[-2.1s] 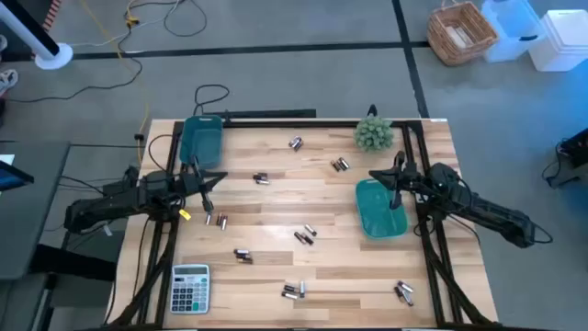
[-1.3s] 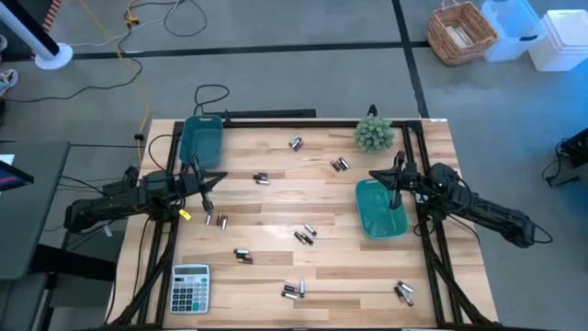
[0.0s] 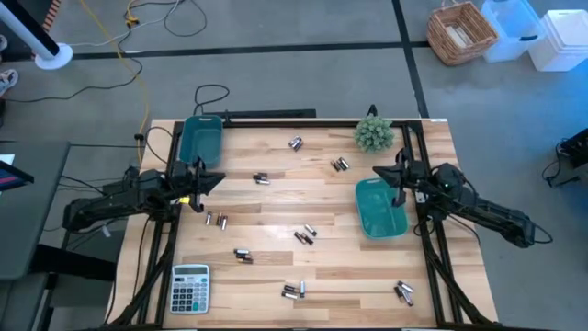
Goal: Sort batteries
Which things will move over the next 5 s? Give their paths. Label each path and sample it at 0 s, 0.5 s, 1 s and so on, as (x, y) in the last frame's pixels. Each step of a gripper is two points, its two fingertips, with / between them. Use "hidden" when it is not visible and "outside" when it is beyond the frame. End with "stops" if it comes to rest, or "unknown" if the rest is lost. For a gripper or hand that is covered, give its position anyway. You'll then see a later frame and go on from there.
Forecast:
robot's left gripper: (226, 176)/(226, 176) (237, 177)/(237, 180) (237, 188)/(239, 195) (210, 212)/(216, 217) (203, 217)/(209, 222) (205, 219)/(212, 223) (205, 219)/(211, 222) (207, 219)/(209, 221) (206, 217)/(208, 218) (212, 211)/(214, 212) (219, 196)/(221, 198)
robot's right gripper: (373, 169)/(373, 169) (382, 163)/(382, 162) (382, 162)/(382, 161) (387, 161)/(388, 155) stops

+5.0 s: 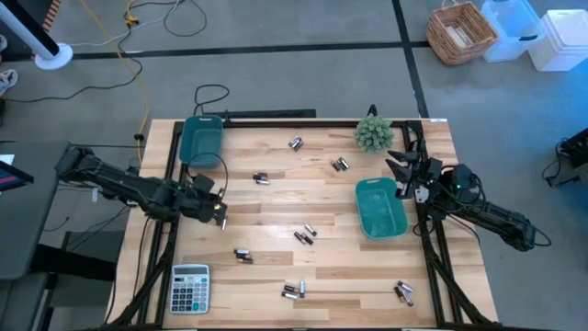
robot's left gripper: (219, 195)/(221, 196) (216, 168)/(218, 169) (207, 153)/(209, 154) (198, 141)/(202, 142) (200, 141)/(205, 142) (224, 167)/(227, 170) (222, 203)/(225, 206) (219, 221)/(222, 225) (240, 227)/(243, 231) (259, 235)/(260, 240) (269, 231)/(271, 236)
robot's right gripper: (386, 159)/(389, 151) (387, 159)/(389, 151) (387, 159)/(389, 151) (387, 159)/(389, 151) (387, 159)/(389, 151) (387, 159)/(389, 151) (387, 159)/(389, 151) (388, 161)/(389, 153) (371, 173)/(371, 162) (343, 199)/(341, 186) (319, 223)/(319, 211)

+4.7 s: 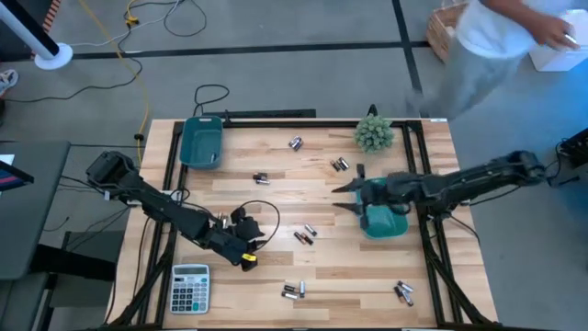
silver and black battery: (311, 230) (311, 230) (311, 230) (311, 232) (311, 230) (308, 225) (297, 213) (278, 186) (256, 158) (235, 143) (224, 136)
robot's left gripper: (266, 235)/(267, 240) (269, 232)/(270, 238) (268, 236)/(269, 242) (268, 236)/(269, 242) (268, 236)/(269, 241) (269, 231)/(270, 236) (268, 223)/(269, 228) (260, 213)/(262, 218) (248, 212)/(251, 218) (235, 210)/(238, 216) (229, 203)/(232, 209)
robot's right gripper: (331, 206)/(331, 194) (313, 232)/(314, 220) (309, 234)/(311, 223) (311, 235)/(313, 225) (314, 233)/(314, 229) (310, 228)/(311, 225) (299, 217)/(300, 213) (278, 189)/(279, 185) (259, 160)/(260, 157) (228, 147)/(229, 144) (221, 134)/(222, 131)

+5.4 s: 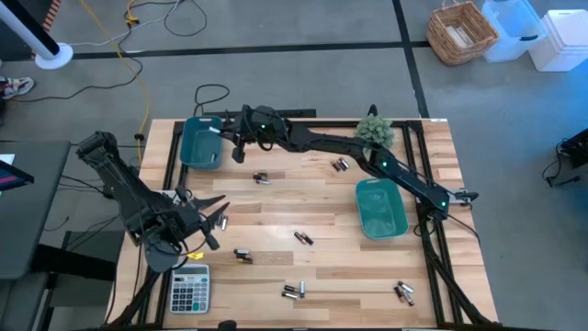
robot's left gripper: (225, 196)/(229, 201) (223, 191)/(226, 196) (220, 186)/(224, 191) (220, 181)/(224, 186) stops
robot's right gripper: (218, 134)/(219, 131) (213, 131)/(214, 127) (212, 127)/(213, 124) (215, 123)/(216, 120) (217, 131)/(218, 129) (216, 139)/(217, 136) (217, 136)/(218, 133) (216, 132)/(217, 129) (218, 146)/(219, 143) (218, 148)/(219, 146) (218, 140)/(219, 138)

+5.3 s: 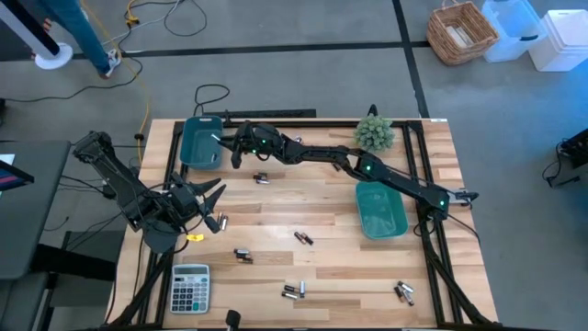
robot's left gripper: (221, 179)/(225, 184) (221, 178)/(225, 184) (220, 178)/(225, 183) (221, 178)/(225, 183) (221, 178)/(225, 183) (222, 175)/(226, 180) (220, 159)/(224, 162) (210, 147)/(215, 150) (207, 142)/(211, 145) (216, 141)/(220, 144) (217, 142)/(220, 146)

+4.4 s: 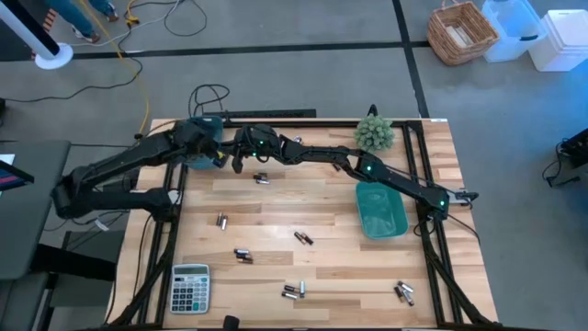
silver and black battery: hidden hidden hidden hidden (217, 139) (217, 141) (217, 145) (217, 149) (217, 140) (217, 133) (215, 122)
robot's left gripper: (213, 139)/(218, 142) (217, 142)/(220, 146) (212, 141)/(215, 148) (211, 145)/(213, 155) (202, 140)/(206, 150) (201, 141)/(205, 151) (200, 143)/(204, 152) (200, 143)/(204, 152) (201, 142)/(205, 151) (202, 140)/(207, 149) (203, 128)/(210, 137)
robot's right gripper: (219, 147)/(219, 146) (219, 148)/(220, 146) (219, 148)/(219, 147) (219, 149)/(219, 148) (219, 146)/(220, 145) (217, 141)/(217, 139) (217, 148)/(217, 146) (216, 152)/(217, 150) (219, 141)/(220, 139) (218, 135)/(219, 133) (219, 124)/(220, 122)

